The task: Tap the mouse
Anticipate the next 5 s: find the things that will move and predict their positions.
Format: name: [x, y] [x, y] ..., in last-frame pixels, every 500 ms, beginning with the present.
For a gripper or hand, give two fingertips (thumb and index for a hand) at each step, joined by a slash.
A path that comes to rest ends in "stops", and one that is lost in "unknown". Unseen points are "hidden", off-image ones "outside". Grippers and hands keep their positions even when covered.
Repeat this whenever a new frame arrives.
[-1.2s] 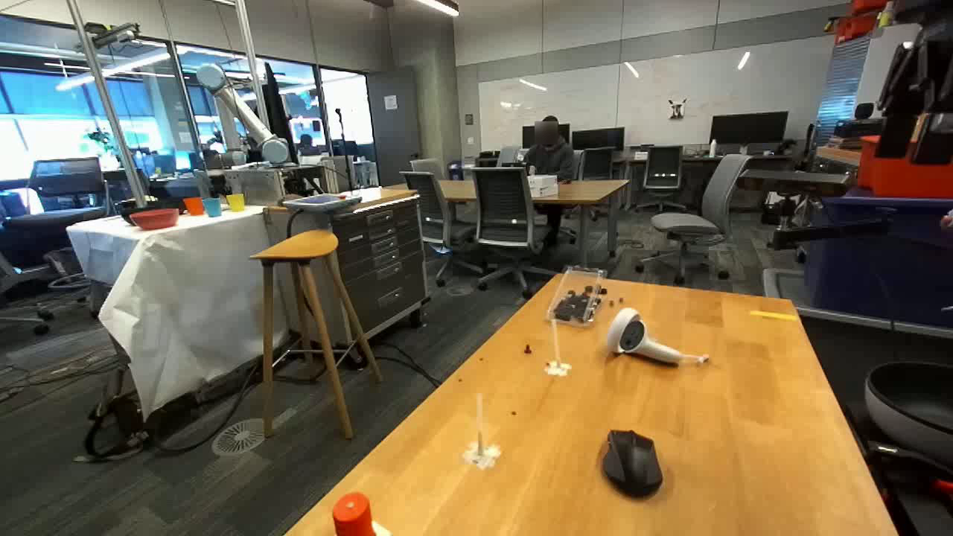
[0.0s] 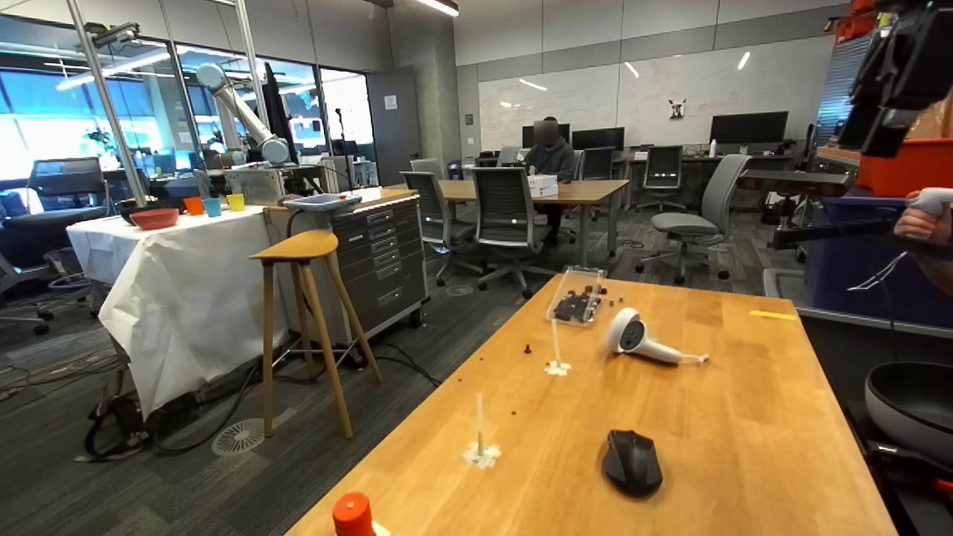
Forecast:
human hand: [916, 198]/[907, 216] [883, 227]/[876, 245] [850, 256]/[845, 274] [823, 284]/[820, 302] [823, 306]/[820, 324] [823, 328]/[819, 346] [820, 335]/[817, 353] outside [852, 250]/[864, 264] [857, 219]/[868, 233] [861, 197]/[873, 212]
gripper: [848, 145]/[871, 157] [735, 163]/[728, 190] [684, 239]/[666, 270] [658, 302]/[635, 332] [627, 352]/[616, 367] [613, 395]/[613, 396] [617, 427]/[617, 428] [612, 425]/[612, 426] [603, 395]/[603, 395] [632, 334]/[632, 334] [656, 251]/[655, 251]

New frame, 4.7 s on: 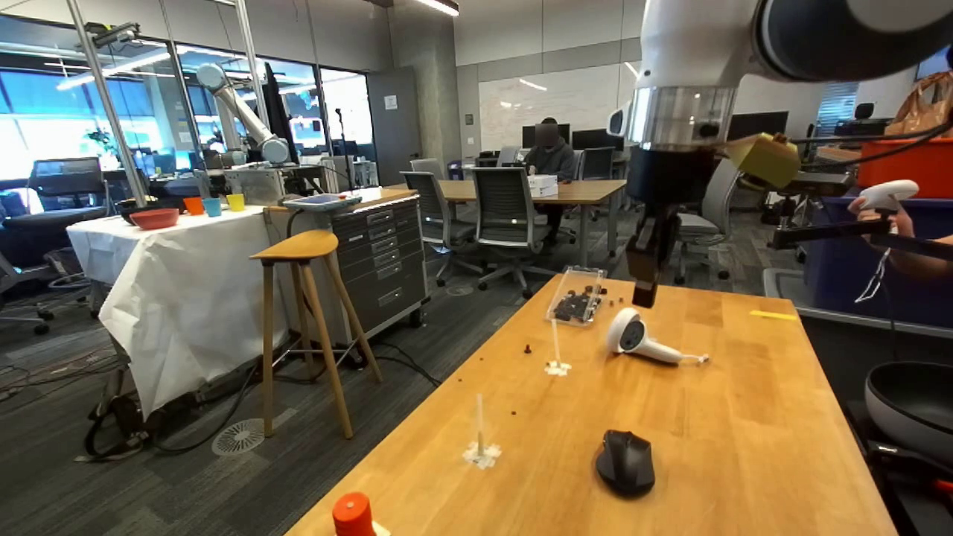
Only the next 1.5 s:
gripper: [643, 302]/[643, 303] [658, 235]/[657, 236] [658, 221]/[656, 224] [664, 209]/[655, 225]

